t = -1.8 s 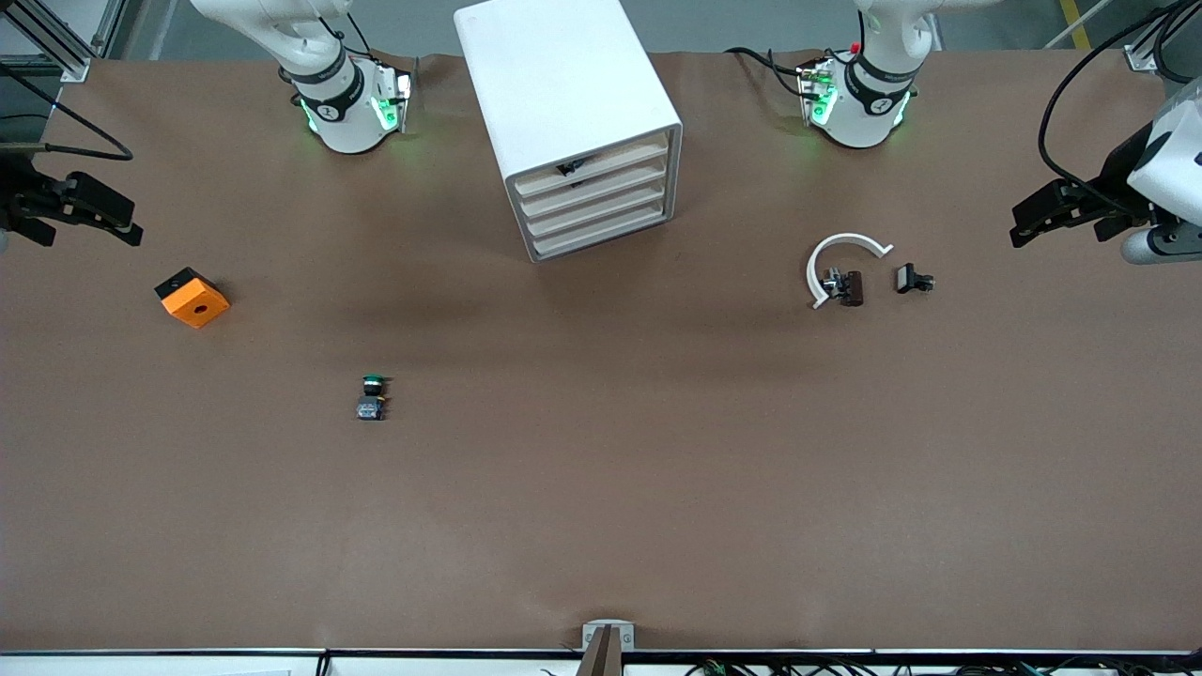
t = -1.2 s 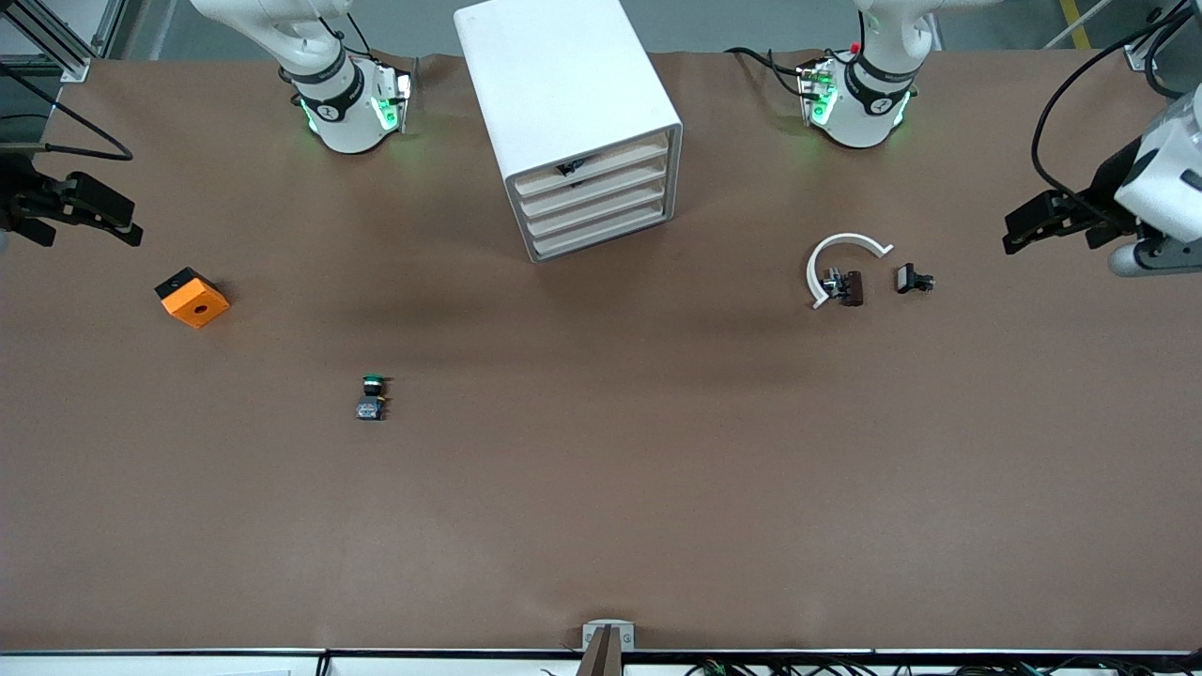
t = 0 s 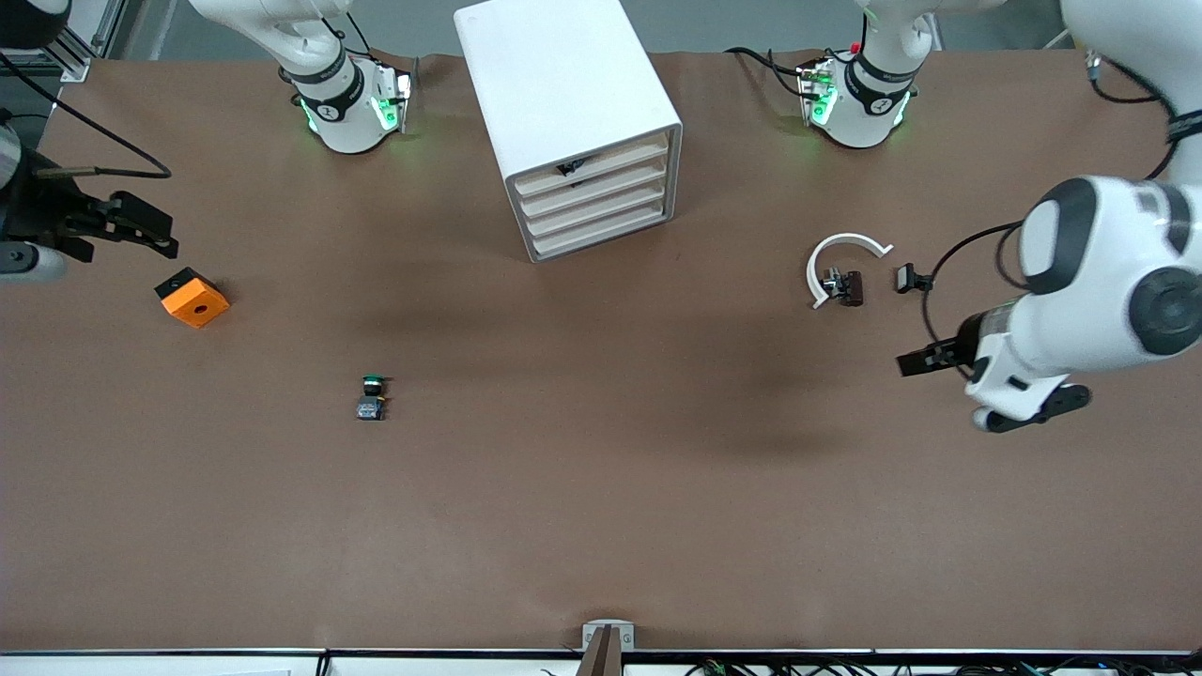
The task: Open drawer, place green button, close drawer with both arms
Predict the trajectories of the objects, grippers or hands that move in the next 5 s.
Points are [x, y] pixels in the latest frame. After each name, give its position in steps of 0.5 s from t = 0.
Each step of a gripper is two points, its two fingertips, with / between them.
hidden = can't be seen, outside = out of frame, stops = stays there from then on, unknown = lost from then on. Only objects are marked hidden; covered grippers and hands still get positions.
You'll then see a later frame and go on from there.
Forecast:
green push button: [372, 398] [372, 398] [372, 398] [372, 398] [372, 398] [372, 398] [372, 398] [372, 398] [371, 398] [363, 387] [373, 358]
white drawer: [582, 163] [582, 163] [582, 163] [582, 163] [582, 163] [582, 163] [582, 163] [582, 163] [582, 163] [583, 167] [591, 188]
robot's left gripper: [904, 363]/[961, 345] [796, 381]/[838, 346] [719, 365]/[742, 318] [695, 351]/[699, 302] [648, 311]/[646, 268] [623, 280]/[620, 242] [611, 255]/[609, 225] [607, 233]/[605, 211] [598, 214]/[596, 198] [597, 209]/[597, 203] [607, 232]/[607, 227]
robot's right gripper: [94, 254]/[172, 251] [148, 300]/[218, 296] [222, 352]/[281, 349] [295, 382]/[349, 380] [326, 398]/[376, 395] [334, 408]/[382, 405] [342, 411]/[388, 408] [357, 414]/[378, 413] [357, 415]/[378, 413] [346, 405]/[368, 403] [353, 378]/[377, 377]

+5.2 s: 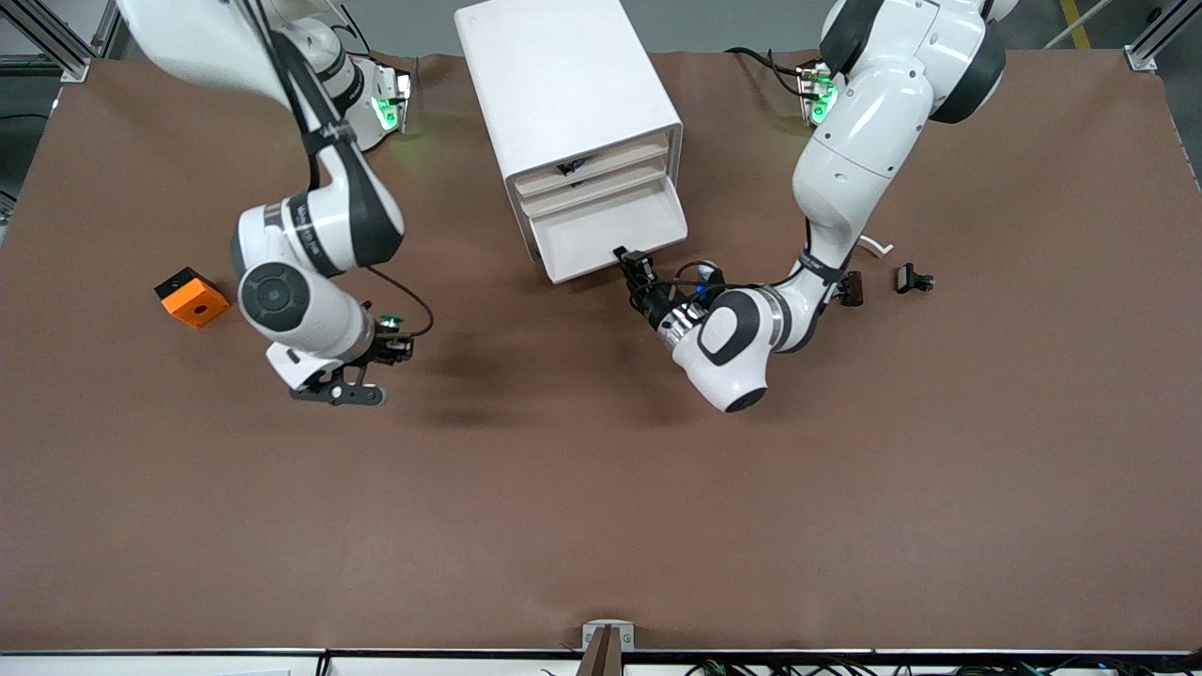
green push button: [389, 340] [487, 296] [547, 277] [606, 259] [615, 256] [616, 255] [616, 255] [616, 255] [616, 255] [616, 255] [610, 240]
white drawer: [597, 205] [610, 237] [611, 242] [612, 246] [612, 246] [612, 246] [612, 246] [612, 246] [612, 246] [612, 246] [606, 230]
robot's left gripper: [616, 256]/[616, 251] [627, 291]/[627, 286] [641, 326]/[640, 299] [676, 369]/[674, 326] [724, 393]/[720, 344] [765, 409]/[762, 352] [791, 412]/[796, 350] [772, 398]/[806, 348] [693, 385]/[736, 351] [644, 353]/[689, 332] [620, 314]/[665, 299]
robot's right gripper: [374, 351]/[398, 353] [461, 298]/[484, 307] [549, 264]/[566, 280] [590, 252]/[604, 269] [598, 251]/[612, 267] [594, 245]/[616, 270] [581, 221]/[614, 261] [472, 182]/[523, 221] [247, 194]/[316, 208] [92, 224]/[166, 221] [70, 218]/[149, 215]

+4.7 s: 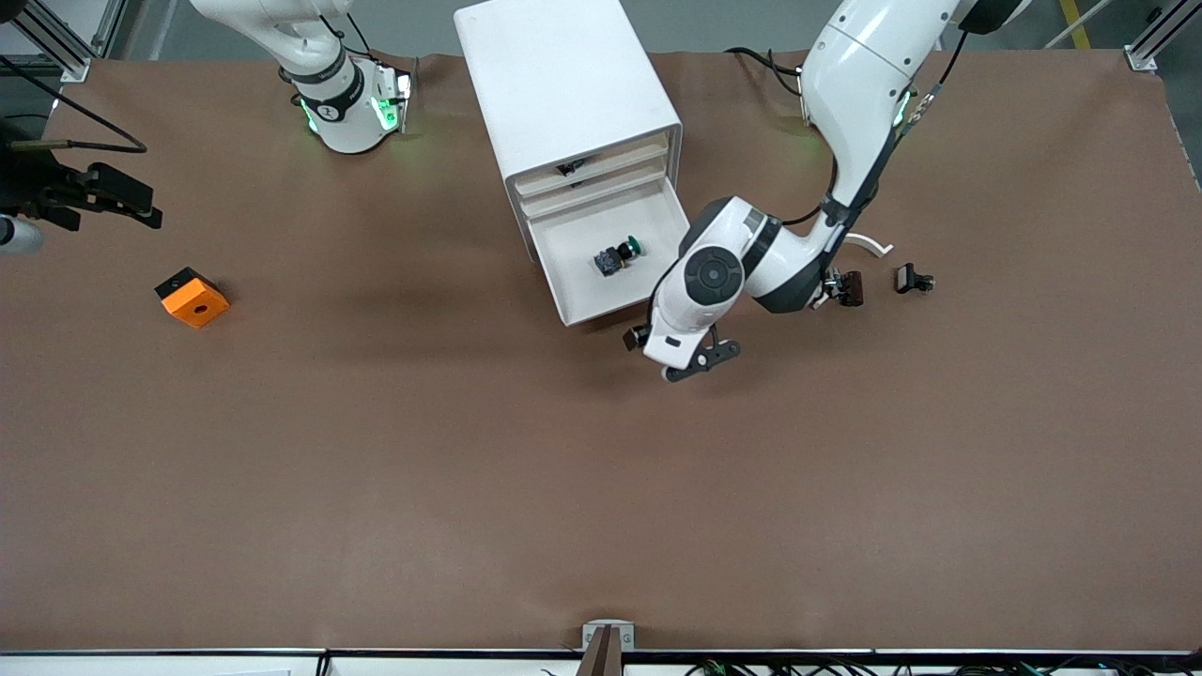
green push button: [616, 255] [607, 233] [599, 212] hidden hidden hidden hidden hidden hidden hidden hidden
white drawer: [612, 246] [603, 223] [594, 198] [585, 172] stops
robot's left gripper: [638, 341]/[682, 323] [616, 306]/[660, 292] [598, 269]/[642, 255] [586, 241]/[629, 227] [578, 233]/[621, 219] [600, 286]/[643, 265] [728, 392]/[770, 357] [865, 411]/[910, 369] [955, 392]/[1009, 352] [1013, 314]/[1087, 284] [1016, 224]/[1093, 209]

